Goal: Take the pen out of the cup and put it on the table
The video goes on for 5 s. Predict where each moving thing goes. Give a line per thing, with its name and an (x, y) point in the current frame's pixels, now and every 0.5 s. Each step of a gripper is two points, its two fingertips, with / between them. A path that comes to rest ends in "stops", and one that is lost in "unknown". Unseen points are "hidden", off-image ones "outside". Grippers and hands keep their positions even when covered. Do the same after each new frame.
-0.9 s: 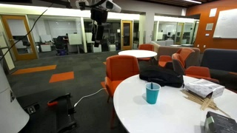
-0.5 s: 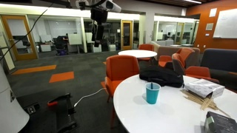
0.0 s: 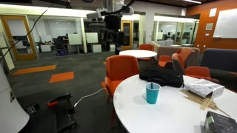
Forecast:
blue pen: (151, 92) (151, 92) (151, 92) (151, 92) (151, 92) (151, 92) (151, 92) (151, 92) (151, 93) (149, 84) (142, 88)
gripper: (118, 55)/(109, 51) (145, 69)/(130, 67) (156, 75)/(142, 74) (155, 83)/(147, 82) (156, 87)/(149, 86) (156, 88)/(149, 87) (156, 90)/(150, 89) (152, 90)/(150, 90) (152, 89)/(152, 89) (151, 78)/(151, 78) (145, 69)/(144, 69)

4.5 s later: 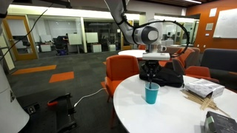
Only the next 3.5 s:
blue pen: (150, 83) (143, 87) (135, 91) (131, 98) (140, 113) (144, 122) (145, 126) (145, 126)
gripper: (151, 79)/(151, 79) (146, 69)/(145, 69) (131, 75)/(131, 75) (132, 92)/(132, 92) (138, 105)/(137, 105) (143, 117)/(143, 117) (149, 116)/(141, 119) (150, 91)/(134, 92)

